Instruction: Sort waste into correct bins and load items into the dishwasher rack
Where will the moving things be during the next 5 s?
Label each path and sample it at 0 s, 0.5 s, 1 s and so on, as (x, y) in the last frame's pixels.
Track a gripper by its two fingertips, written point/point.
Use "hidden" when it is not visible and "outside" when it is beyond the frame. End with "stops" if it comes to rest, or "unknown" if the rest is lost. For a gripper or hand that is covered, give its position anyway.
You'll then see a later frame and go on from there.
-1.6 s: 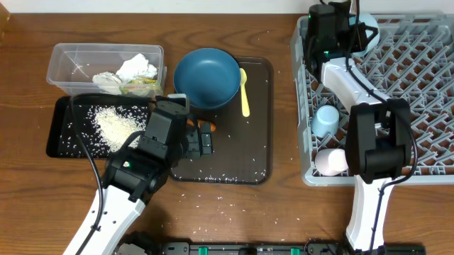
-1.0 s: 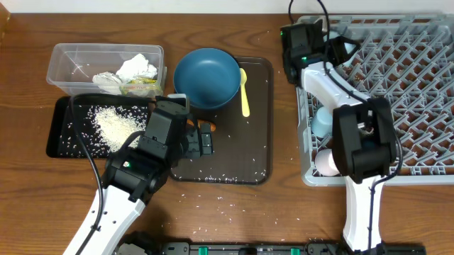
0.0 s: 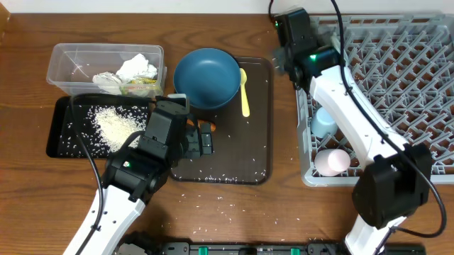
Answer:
large dark blue bowl: (206, 79) (206, 84) (205, 90) (203, 96) (219, 83) (296, 27) (376, 32) (411, 32) (418, 33) (420, 37) (411, 40)
robot's right gripper: (278, 56)/(312, 39) (231, 76)/(252, 74) (232, 91)/(234, 92) (232, 96)/(236, 96) (243, 90)/(243, 90) (366, 0)/(366, 0) outside outside outside (412, 26)/(420, 20) (390, 37)/(428, 22)

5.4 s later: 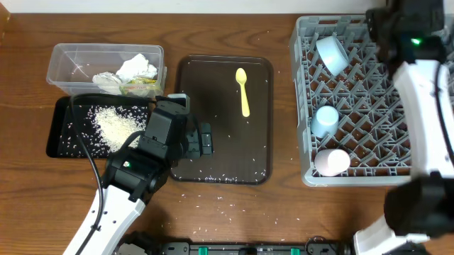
yellow plastic spoon: (243, 91) (243, 91) (243, 91) (243, 91) (244, 91) (244, 92) (245, 95) (246, 99) (257, 93) (291, 74) (313, 64)
robot's right gripper: (384, 9)/(434, 0) (299, 14)/(335, 10) (230, 58)/(254, 52) (235, 80)/(251, 78) (242, 87)/(245, 87) (244, 87)/(244, 87) (245, 91)/(245, 91) (245, 93)/(245, 93) (250, 98)/(250, 98) (312, 62)/(312, 62) (309, 62)/(309, 62)

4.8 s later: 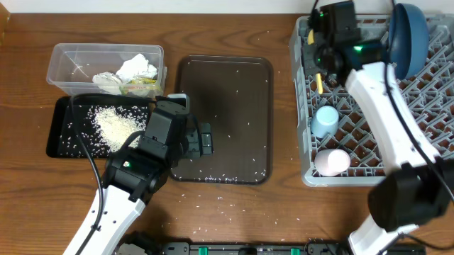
yellow plastic spoon: (315, 61) (309, 72) (306, 76) stops
orange carrot: hidden hidden hidden (190, 136) (190, 136) (190, 136) (189, 137) (152, 140) (111, 143) (105, 144) (105, 144)
robot's left gripper: (171, 130)/(208, 130) (171, 130)/(208, 130) (171, 130)/(208, 130) (177, 121)/(211, 114) (181, 136)/(199, 126) (186, 139)/(200, 132) (190, 139)/(194, 137) (130, 121)/(133, 117) (105, 137)/(115, 123) (82, 125)/(100, 97) (76, 124)/(95, 93)
robot's right gripper: (313, 56)/(313, 56) (310, 61)/(317, 60) (299, 57)/(324, 54) (281, 62)/(316, 57) (290, 72)/(326, 70) (291, 72)/(327, 70) (291, 72)/(327, 70) (290, 70)/(327, 69) (290, 68)/(327, 66) (293, 65)/(331, 61) (324, 72)/(372, 63)

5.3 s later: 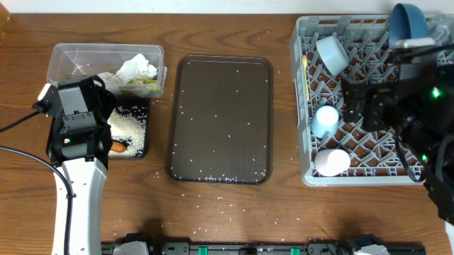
robot's left gripper: (76, 125)/(95, 93) (76, 125)/(95, 93) (76, 125)/(95, 93) (76, 125)/(95, 93) (76, 125)/(95, 93) (76, 125)/(95, 93) (79, 126)/(100, 94) (98, 137)/(128, 120) (118, 145)/(153, 140) (121, 147)/(156, 143) (121, 147)/(156, 143)
robot's right gripper: (345, 80)/(399, 74) (357, 109)/(406, 109) (334, 140)/(374, 138) (330, 144)/(368, 142) stops

